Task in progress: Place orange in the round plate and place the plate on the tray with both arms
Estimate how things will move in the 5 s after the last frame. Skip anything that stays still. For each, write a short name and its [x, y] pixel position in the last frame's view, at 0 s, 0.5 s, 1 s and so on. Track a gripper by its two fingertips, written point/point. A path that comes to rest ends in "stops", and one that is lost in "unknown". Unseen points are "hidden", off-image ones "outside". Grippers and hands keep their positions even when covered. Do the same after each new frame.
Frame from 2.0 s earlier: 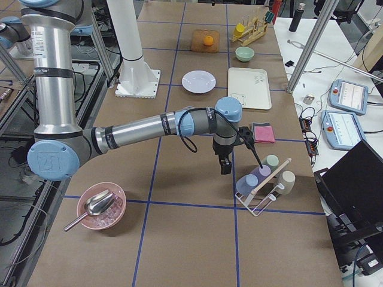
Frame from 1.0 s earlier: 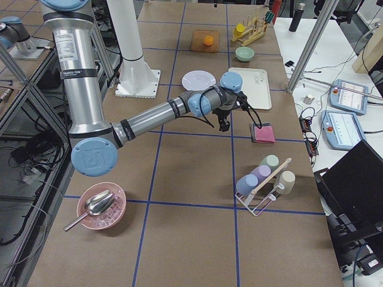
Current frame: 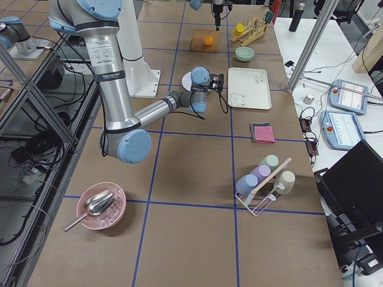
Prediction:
orange: [208, 41] [208, 41] [208, 41] [208, 41] [208, 42] [208, 47] [208, 53] [206, 61] [203, 71] [202, 76] [203, 79]
robot's left gripper: [216, 26]/[216, 31] [212, 34]/[213, 40] [210, 36]/[211, 42] [208, 36]/[209, 42] [206, 39]/[207, 45] [207, 42]/[208, 47] [209, 50]/[211, 55] [203, 62]/[205, 67] [200, 70]/[202, 76] [200, 73]/[201, 79] [203, 68]/[205, 74]
robot's right gripper: [208, 79]/[206, 94] [208, 76]/[205, 91] [206, 76]/[203, 90] [204, 75]/[201, 89] [203, 74]/[200, 89] [203, 74]/[200, 88] [202, 79]/[200, 94] stops

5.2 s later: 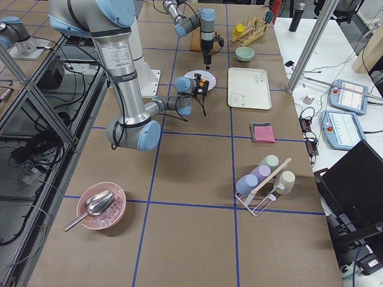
orange: [203, 81] [206, 75] [206, 72] [208, 69] [224, 70] [239, 71] [253, 72] [257, 80] [253, 81] [249, 83] [245, 83]
round white plate: [199, 81] [200, 78] [201, 76] [204, 73] [219, 73] [233, 72] [247, 72] [248, 81] [248, 83] stops
robot's left gripper: [205, 65]/[207, 71] [206, 63]/[208, 68] [207, 61]/[208, 66] [209, 48]/[210, 53] [213, 38]/[213, 43] [218, 32]/[216, 38] [222, 30]/[220, 37] [222, 30]/[220, 36] [222, 30]/[220, 37] [222, 30]/[220, 37] [224, 26]/[221, 32]
robot's right gripper: [201, 79]/[198, 92] [203, 78]/[201, 85] [203, 78]/[203, 79] [204, 75]/[204, 76] [214, 68]/[214, 69] [229, 65]/[229, 65] [241, 76]/[240, 77] [243, 82]/[243, 83] [242, 85]/[241, 86] [236, 77]/[230, 88] [229, 73]/[226, 88]

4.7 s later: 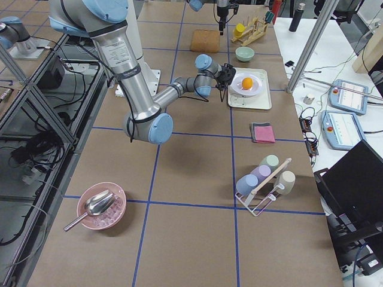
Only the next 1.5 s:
robot's left gripper: [223, 30]/[221, 36] [225, 21]/[222, 28] [225, 10]/[221, 17] outside/[217, 6]
robot's right gripper: [233, 74]/[227, 88] [229, 75]/[227, 90] [233, 92]/[235, 107] [235, 111]/[240, 126]

